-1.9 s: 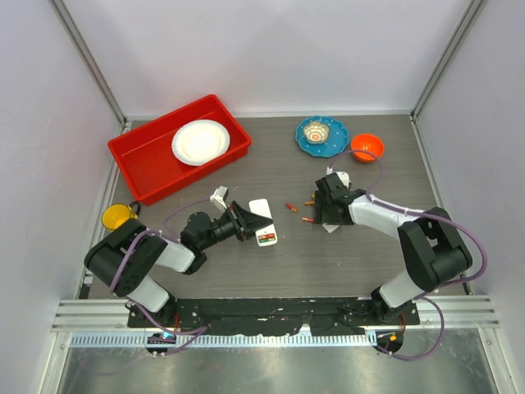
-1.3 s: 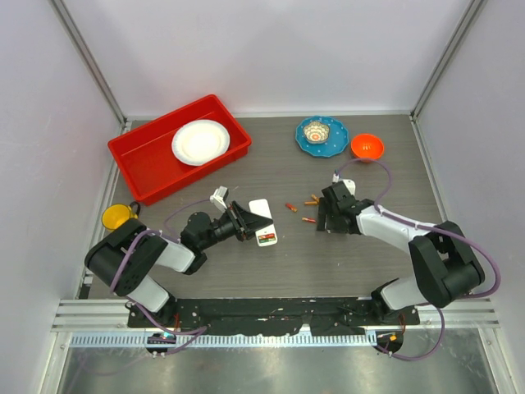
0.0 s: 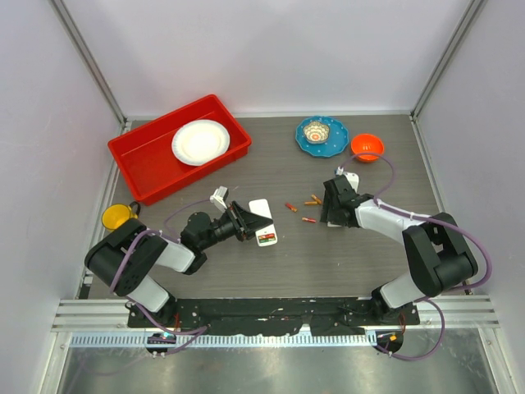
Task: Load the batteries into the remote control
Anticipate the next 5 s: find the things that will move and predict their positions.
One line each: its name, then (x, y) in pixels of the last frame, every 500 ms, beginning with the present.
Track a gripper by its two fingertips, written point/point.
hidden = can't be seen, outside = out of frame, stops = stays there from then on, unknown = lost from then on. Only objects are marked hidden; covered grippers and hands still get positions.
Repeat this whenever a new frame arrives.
white battery cover: (335, 220) (334, 220) (333, 219) (332, 220) (331, 220) (331, 220) (331, 220) hidden (293, 236) (289, 236) (282, 236)
robot's right gripper: (327, 219)/(343, 221) (327, 218)/(342, 222) (325, 219)/(341, 222) (324, 223)/(344, 225) (322, 221)/(341, 222) (323, 221)/(338, 222) (323, 221)/(338, 222) (299, 208)/(315, 205) (286, 235)/(300, 226) (281, 240)/(295, 231) (273, 240)/(287, 231)

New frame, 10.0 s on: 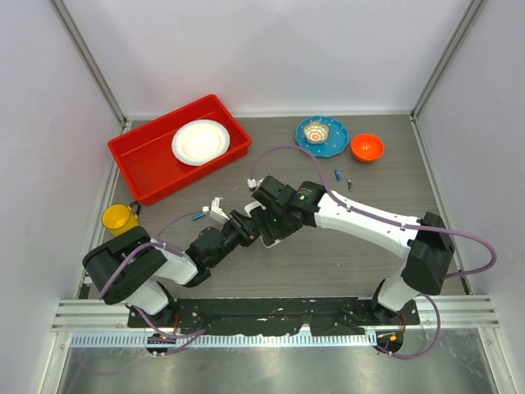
white remote control: (262, 224) (262, 224) (265, 223) (264, 216) (267, 210) (272, 211) stops
white battery cover: (272, 238) (272, 238) (274, 238) (271, 231) (271, 226) (274, 227) stops
robot's left gripper: (271, 222)/(272, 221) (271, 222)/(272, 221) (272, 222)/(273, 220) (270, 215)/(271, 213) (278, 211)/(278, 209) (282, 212)/(282, 210) (282, 211)/(282, 209) (282, 211)/(282, 209) (282, 211)/(282, 209) (282, 215)/(282, 213) (283, 216)/(283, 214)
robot's right gripper: (267, 242)/(283, 233) (266, 243)/(288, 231) (259, 235)/(283, 223) (283, 215)/(307, 213) (276, 219)/(289, 218) (272, 227)/(284, 226) (271, 227)/(278, 227) stops

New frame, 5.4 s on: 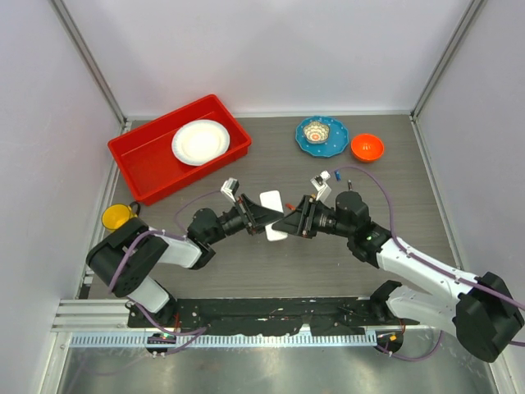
robot's right gripper: (274, 225)/(278, 227) (272, 232)/(278, 233) (274, 238)/(279, 238) (274, 238)/(278, 238) (273, 242)/(278, 241) (275, 242)/(276, 242) (273, 237)/(274, 237) (271, 231)/(273, 232) (272, 228)/(274, 229) stops

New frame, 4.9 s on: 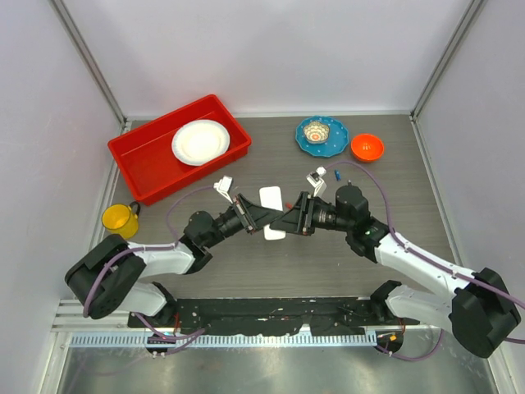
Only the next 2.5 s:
white remote control: (272, 213) (273, 214) (287, 205) (295, 192) (264, 197) (262, 210)
robot's left gripper: (283, 214)/(283, 213) (283, 216)/(283, 215) (270, 209)/(271, 203) (218, 217)/(229, 206) (196, 237)/(209, 225) (196, 241)/(212, 228)
robot's right gripper: (271, 224)/(276, 226) (274, 225)/(276, 226) (281, 220)/(284, 219) (296, 207)/(302, 205) (273, 205)/(277, 202) (263, 221)/(271, 214)

